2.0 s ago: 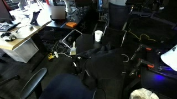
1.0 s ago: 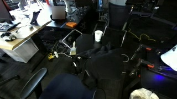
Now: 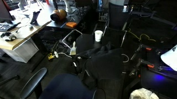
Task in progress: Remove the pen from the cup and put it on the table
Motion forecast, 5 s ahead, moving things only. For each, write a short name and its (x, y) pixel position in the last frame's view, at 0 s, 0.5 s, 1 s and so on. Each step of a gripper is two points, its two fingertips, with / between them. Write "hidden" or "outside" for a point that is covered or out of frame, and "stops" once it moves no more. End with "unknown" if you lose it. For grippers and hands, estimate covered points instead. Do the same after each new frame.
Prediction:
gripper: (126, 12)/(124, 12) (114, 16)/(110, 16) (109, 19)/(104, 20) (109, 19)/(104, 20) (107, 22)/(101, 23) (105, 26)/(99, 27) (104, 29)/(99, 30) (102, 30)/(100, 31) (101, 31)/(98, 32) (101, 32)/(98, 33) (101, 34)/(99, 34)

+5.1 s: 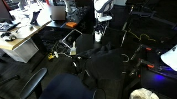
white pen with blue cap: (98, 36) (98, 36) (98, 35) (99, 31) (100, 28) (100, 26) (96, 29) (93, 34) (90, 37) (88, 39) (87, 40)
gripper: (101, 34)/(99, 35) (100, 35)/(99, 35) (99, 34)/(98, 34) (99, 31)/(98, 31) (101, 27)/(100, 27) (101, 25)/(100, 25) (97, 28)/(96, 28) (95, 33)/(95, 34) (91, 36)/(91, 36) (89, 38)/(88, 38) (88, 39)/(88, 40)

